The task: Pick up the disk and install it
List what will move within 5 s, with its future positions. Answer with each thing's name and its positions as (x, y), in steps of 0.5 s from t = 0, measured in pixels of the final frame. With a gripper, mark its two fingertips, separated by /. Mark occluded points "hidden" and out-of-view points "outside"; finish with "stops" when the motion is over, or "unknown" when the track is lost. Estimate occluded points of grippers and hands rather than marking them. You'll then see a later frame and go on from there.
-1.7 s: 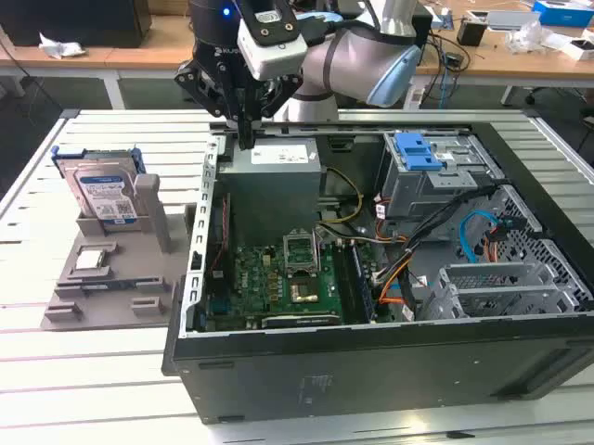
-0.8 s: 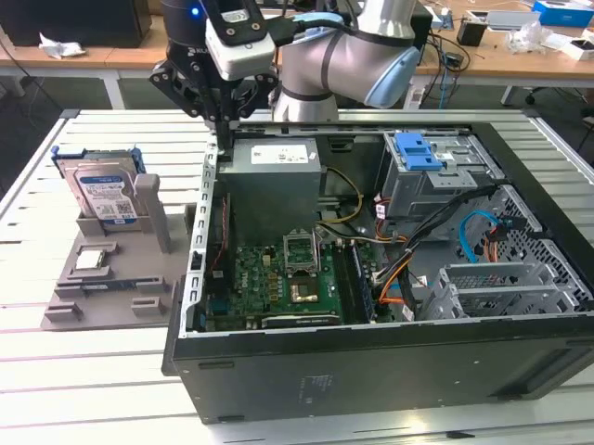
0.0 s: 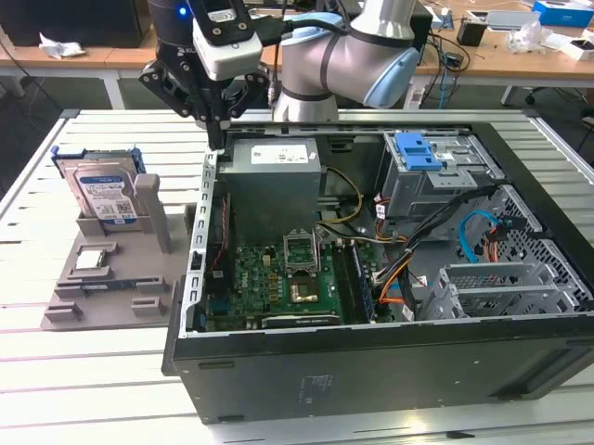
gripper: (219, 144)/(218, 144) (214, 144)/(213, 144) (200, 144)/(199, 144) (188, 144)/(188, 144) (176, 145)/(175, 145) (166, 145)/(165, 145) (154, 145)/(154, 145) (143, 145)/(142, 145) (132, 145)/(131, 145) (122, 145)/(121, 145) (111, 145)/(111, 145)

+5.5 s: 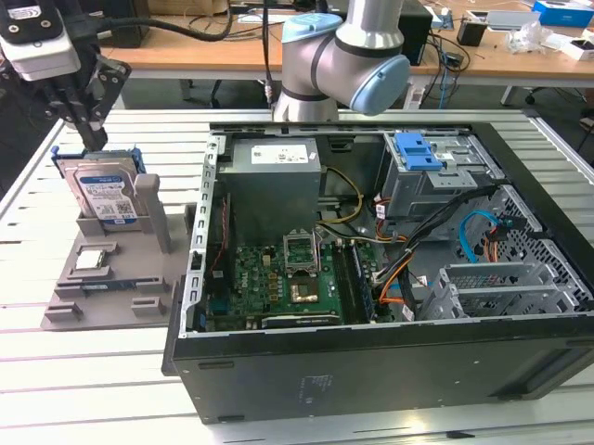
gripper: (98, 145)/(98, 145) (84, 146)/(83, 146) (73, 147)/(73, 147) (65, 147)/(64, 147) (57, 147)/(57, 147) (56, 148)/(55, 148) (53, 147)/(53, 147) stops

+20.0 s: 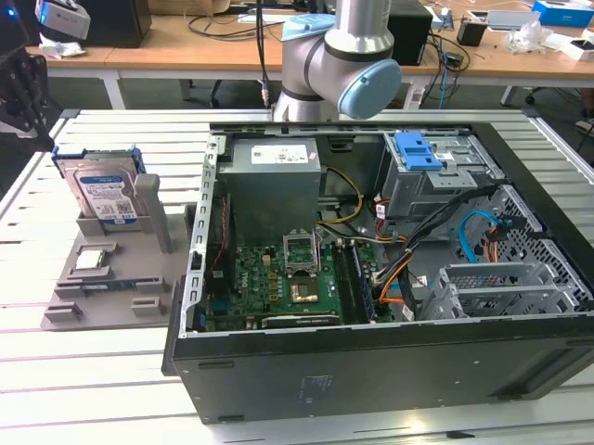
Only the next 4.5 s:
gripper: (43, 148)/(43, 149) (43, 148)/(43, 149) (43, 149)/(43, 149) (43, 148)/(43, 149) (47, 141)/(38, 156) (49, 137)/(36, 158) (49, 137)/(36, 158) (49, 137)/(36, 158) (54, 134)/(42, 155) (65, 131)/(54, 151)

